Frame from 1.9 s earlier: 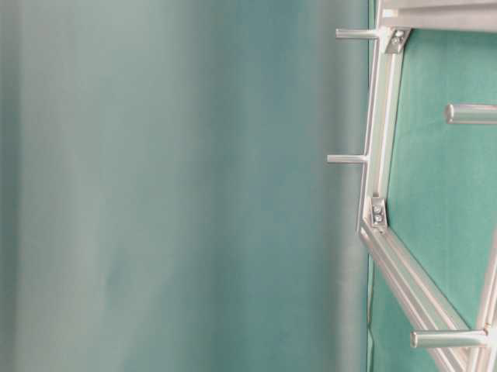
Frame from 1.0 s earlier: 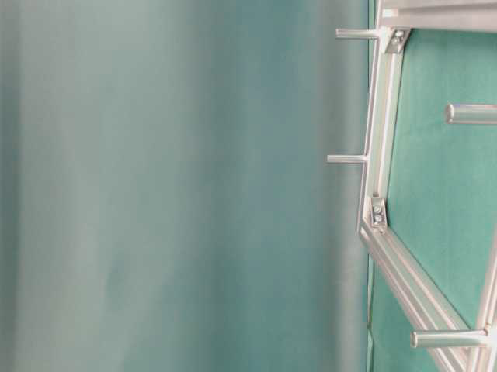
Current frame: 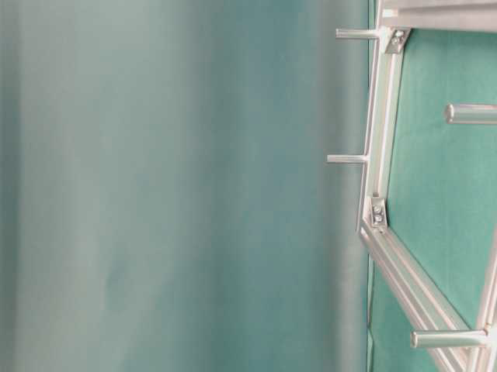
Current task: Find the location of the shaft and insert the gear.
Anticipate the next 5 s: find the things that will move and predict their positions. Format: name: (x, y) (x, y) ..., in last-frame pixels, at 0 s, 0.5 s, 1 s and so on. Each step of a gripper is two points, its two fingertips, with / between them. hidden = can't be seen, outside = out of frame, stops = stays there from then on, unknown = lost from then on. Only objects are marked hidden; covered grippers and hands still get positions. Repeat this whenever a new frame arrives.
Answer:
large blue plastic gear: hidden hidden hidden hidden hidden (410, 61) (427, 70) (441, 84) (450, 111) (437, 129) (421, 133)
black robot gripper: outside outside outside outside outside (402, 62)/(390, 59) (419, 72)/(406, 70) (437, 87)/(421, 84) (452, 115)/(434, 110) (434, 138)/(419, 132) (415, 143)/(402, 137)

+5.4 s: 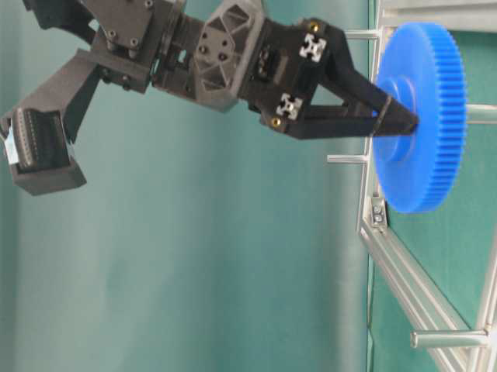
large blue plastic gear: (419, 117) (436, 107) (448, 104) (451, 110) (442, 117) (436, 117) (441, 109) (447, 108) stops
black robot gripper: (415, 125)/(403, 121) (437, 112)/(422, 108) (452, 107)/(434, 103) (454, 113)/(436, 109) (441, 122)/(425, 118) (434, 122)/(419, 118) (442, 112)/(424, 109) (452, 109)/(433, 106) (452, 111)/(433, 107) stops

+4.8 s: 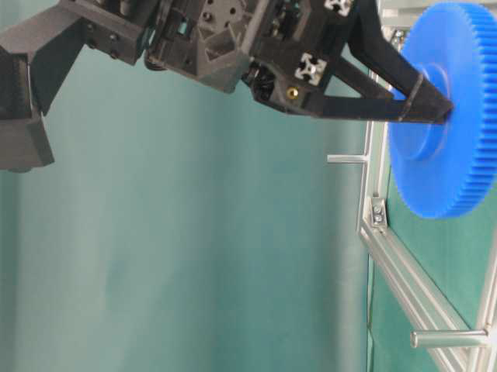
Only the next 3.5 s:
large blue plastic gear: (447, 110) (449, 112) (449, 117) (485, 101) (490, 99) (494, 98) (495, 95) (495, 92)
black robot gripper: (450, 112)/(433, 109) (452, 116)/(434, 112) (453, 123)/(435, 118) (495, 104)/(474, 101) (495, 102)/(479, 99) (495, 100)/(483, 97) (495, 97)/(487, 94) (495, 94)/(491, 91)

